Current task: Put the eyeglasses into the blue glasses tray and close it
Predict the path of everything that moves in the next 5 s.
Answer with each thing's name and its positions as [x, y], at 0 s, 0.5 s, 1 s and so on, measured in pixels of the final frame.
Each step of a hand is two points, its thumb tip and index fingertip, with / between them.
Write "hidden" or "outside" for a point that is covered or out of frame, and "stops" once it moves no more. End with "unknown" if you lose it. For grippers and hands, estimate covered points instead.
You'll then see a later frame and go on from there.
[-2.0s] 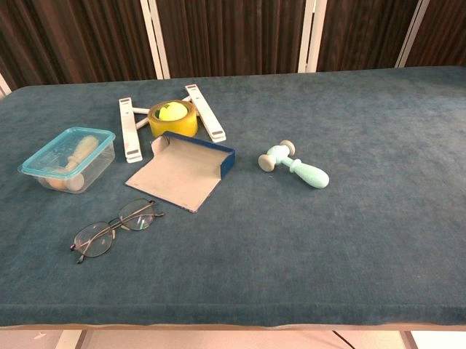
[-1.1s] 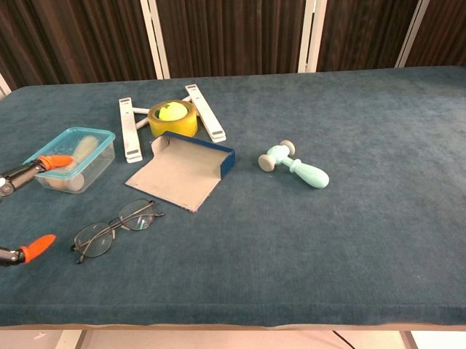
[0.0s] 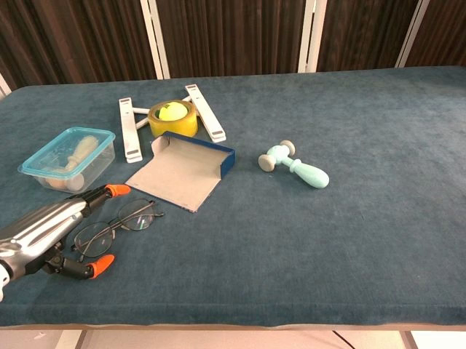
wire-frame eyeglasses: [116, 228] [111, 221] [104, 216] [104, 216] [104, 214] [100, 212] [97, 201] [106, 179] [154, 155] [178, 152] [181, 155]
clear plastic container with blue lid: [69, 159] [69, 159] [65, 156] [66, 157] [65, 157] [62, 156] [60, 155] [64, 157] stops
robot hand with orange fingertips: [113, 257]/[130, 190] [98, 244]/[109, 180] [83, 224]/[95, 177] [101, 216]/[111, 186] [108, 214]/[110, 203] [103, 210]/[106, 202] [96, 198]/[98, 193] [104, 177]/[106, 172] [151, 152]/[154, 148] [176, 148]/[178, 144] [180, 151]/[181, 147]

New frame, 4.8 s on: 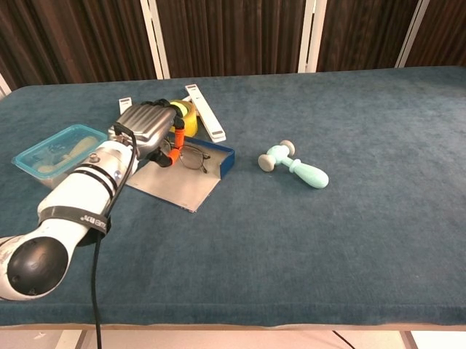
wire-frame eyeglasses: [179, 153] [185, 156] stops
robot hand with orange fingertips: [178, 150]/[179, 146] [183, 153]/[185, 149] [188, 154]/[189, 150] [189, 153]/[190, 149] [186, 151]/[188, 146] [182, 149]/[193, 116] [149, 186]/[171, 144] [150, 205]/[168, 173] [159, 202]/[173, 174] [162, 201]/[176, 174] [164, 198]/[173, 177]

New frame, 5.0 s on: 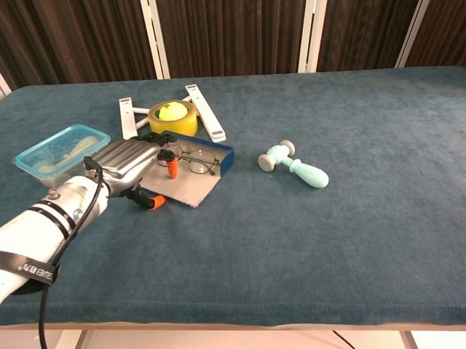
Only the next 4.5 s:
wire-frame eyeglasses: [186, 159] [186, 159] [183, 163] [171, 171] [157, 177] hidden hidden hidden hidden hidden
blue folding glasses case: [183, 167] [185, 161] [182, 163] [165, 168] [154, 172] [160, 173] stops
robot hand with orange fingertips: [164, 198]/[173, 177] [161, 180]/[167, 173] [161, 172]/[165, 167] [141, 163]/[145, 159] [135, 157]/[139, 152] [152, 158]/[156, 151] [158, 162]/[167, 151] [162, 164]/[174, 142] [147, 142]/[162, 108] outside

